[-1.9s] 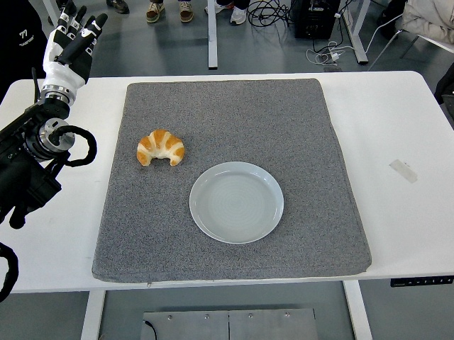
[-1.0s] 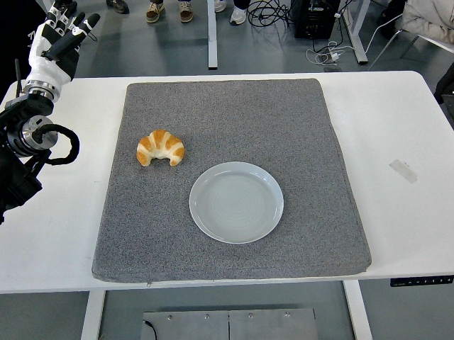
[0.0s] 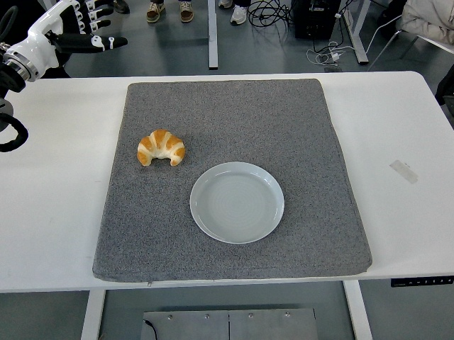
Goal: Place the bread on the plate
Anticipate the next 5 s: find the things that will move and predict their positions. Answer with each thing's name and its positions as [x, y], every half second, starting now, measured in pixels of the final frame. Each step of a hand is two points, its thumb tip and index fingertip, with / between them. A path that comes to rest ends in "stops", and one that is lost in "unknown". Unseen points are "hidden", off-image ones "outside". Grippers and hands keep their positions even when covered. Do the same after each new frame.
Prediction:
croissant: [160, 147] [160, 147] [160, 147] [160, 147] [160, 147] [160, 147] [160, 147] [160, 147] [163, 144] [165, 140] [159, 112]
white and black robot hand: [126, 42]/[112, 11] [147, 84]/[139, 20] [157, 126]/[164, 59] [157, 152]/[172, 89] [149, 155]/[166, 96] [152, 160]/[170, 103] [161, 165]/[180, 110] [166, 163]/[182, 108] [168, 160]/[183, 121] [169, 154]/[184, 128] [166, 126]/[178, 102]

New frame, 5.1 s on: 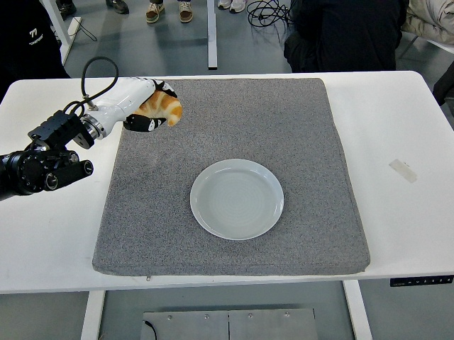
croissant: [158, 106] [176, 81] [220, 115] [236, 153] [236, 182] [231, 196] [229, 198] [229, 200] [231, 201] stops
white and black robot hand: [165, 120]/[177, 97] [184, 96]/[197, 71] [225, 130]/[246, 108] [238, 165]/[262, 147] [237, 192]/[261, 175] [233, 208]/[255, 191] [230, 210]/[253, 193] [230, 213]/[264, 179] [234, 220]/[277, 174] [242, 210]/[284, 157] [249, 110]/[251, 26]

